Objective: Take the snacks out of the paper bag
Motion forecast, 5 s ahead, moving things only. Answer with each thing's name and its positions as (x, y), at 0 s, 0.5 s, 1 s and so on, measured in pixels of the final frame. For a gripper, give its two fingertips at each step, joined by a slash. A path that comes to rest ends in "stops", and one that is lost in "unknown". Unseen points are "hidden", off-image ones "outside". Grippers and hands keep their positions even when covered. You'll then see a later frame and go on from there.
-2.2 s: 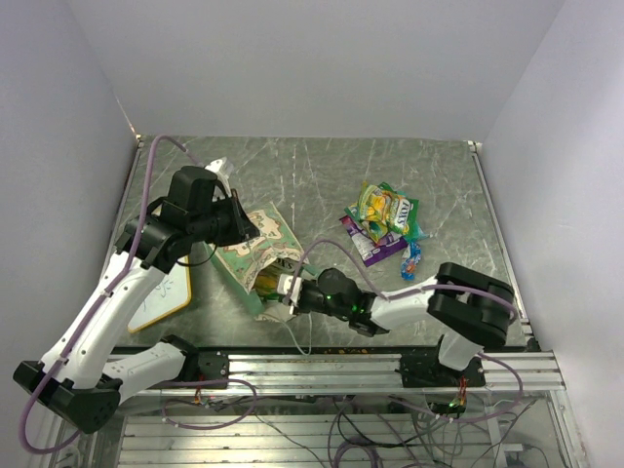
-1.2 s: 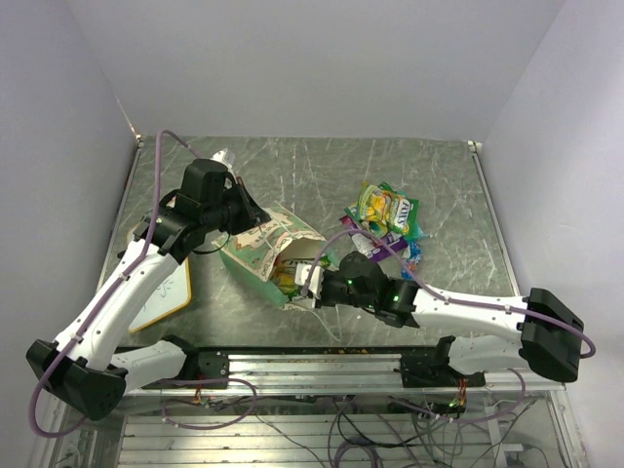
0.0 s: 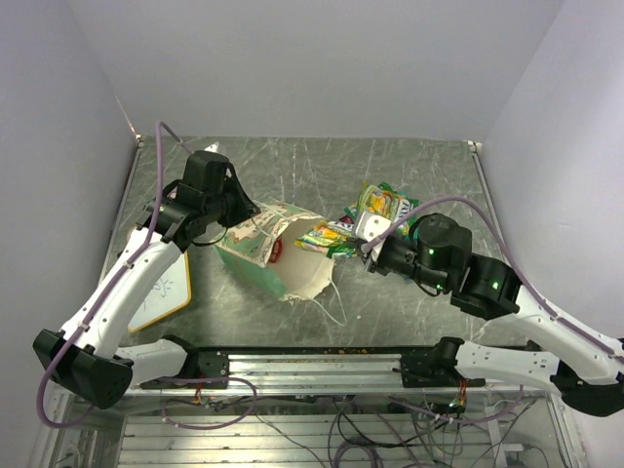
green and yellow Fox's candy packet: (327, 239) (343, 220) (371, 213) (378, 213) (387, 211) (390, 219) (392, 230) (386, 279) (385, 295) stops
robot's left gripper: (258, 210)/(258, 210) (254, 210)/(254, 210) (260, 217)/(260, 217) (266, 220)/(266, 220) (269, 219)/(269, 219) (269, 231)/(269, 231) (268, 236)/(268, 236) (269, 236)/(269, 236) (269, 238)/(269, 238) (272, 237)/(272, 237) (277, 229)/(277, 229)
robot's right gripper: (345, 240)/(346, 238) (364, 219)/(364, 217) (387, 192)/(388, 190) (378, 203)/(379, 202) (376, 226)/(376, 226) (371, 231)/(382, 217) (329, 270)/(334, 246) (326, 270)/(334, 248) (303, 306)/(302, 282) (281, 287)/(284, 266) (253, 265)/(262, 244)

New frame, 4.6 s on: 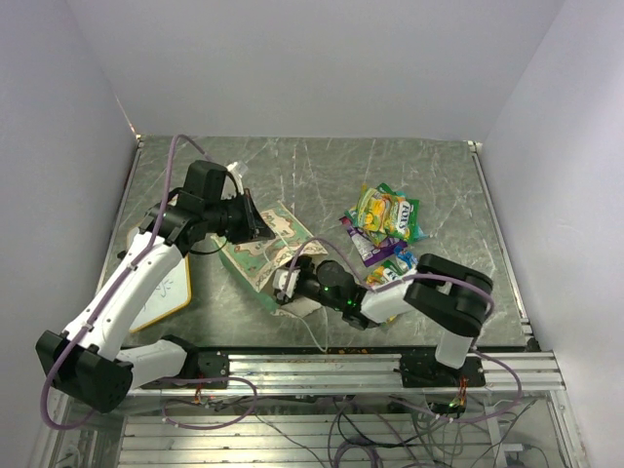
green patterned paper bag: (272, 257) (263, 256) (262, 251) (263, 245) (264, 245) (264, 244) (265, 241) (264, 236) (257, 215) (248, 191) (251, 198)
robot's left gripper: (274, 235)/(274, 235) (279, 226)/(279, 226) (280, 229)/(280, 229) (272, 233)/(272, 233) (271, 232)/(271, 232) (280, 218)/(280, 218) (286, 205)/(286, 205) (290, 198)/(290, 198) (296, 176)/(296, 176) (299, 197)/(299, 197) (298, 203)/(298, 203)
robot's right gripper: (272, 278)/(278, 257) (248, 265)/(259, 243) (249, 262)/(261, 241) (263, 244)/(264, 243) (282, 294)/(287, 276) (312, 293)/(335, 274) (304, 266)/(325, 266) (306, 270)/(309, 272) (282, 243)/(282, 243) (273, 224)/(274, 224) (278, 224)/(278, 225)

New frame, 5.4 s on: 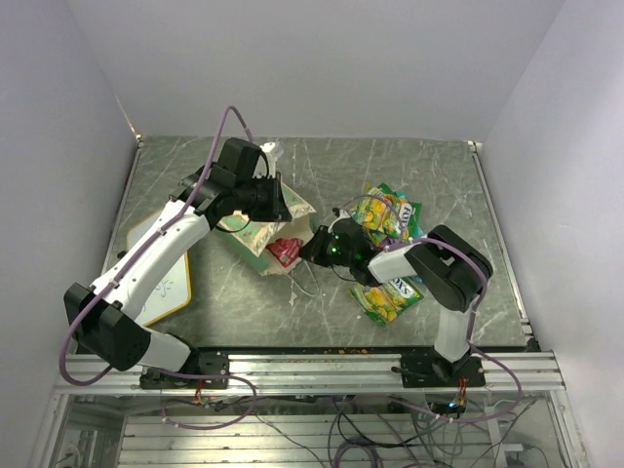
green patterned paper bag: (265, 227) (269, 231) (267, 231) (266, 231) (266, 230) (267, 229) (275, 224) (300, 245) (304, 253) (303, 252) (292, 253)
small red snack packet: (285, 251) (287, 254) (286, 253) (283, 251) (286, 252) (307, 261) (358, 237) (388, 232) hidden (388, 281) (388, 278)
robot's left gripper: (292, 219)/(292, 219) (293, 226)/(293, 226) (296, 220)/(296, 220) (296, 219)/(296, 219) (293, 218)/(293, 218) (293, 212)/(293, 212) (298, 184)/(298, 184) (289, 178)/(289, 178) (258, 218)/(260, 217) (240, 206)/(264, 195) (207, 193)/(237, 182)
robot's right gripper: (297, 252)/(300, 254) (318, 281)/(330, 271) (276, 259)/(288, 240) (270, 255)/(285, 237) (281, 252)/(285, 247) (299, 262)/(302, 256) (357, 232)/(364, 229) (394, 232)/(401, 231) (389, 254)/(396, 253) (378, 263)/(400, 266) (380, 235)/(417, 239)

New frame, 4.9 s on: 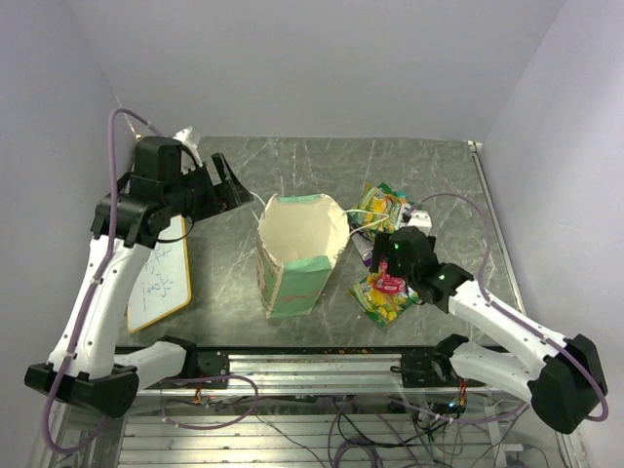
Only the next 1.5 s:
green patterned paper bag: (300, 253) (273, 254) stops
robot's left gripper: (223, 207)/(251, 196) (174, 164)/(210, 154) (82, 161)/(121, 154) (110, 178)/(144, 164)
robot's right gripper: (374, 256)/(408, 260) (401, 191)/(443, 196) (498, 145)/(534, 163) (484, 169)/(517, 190)

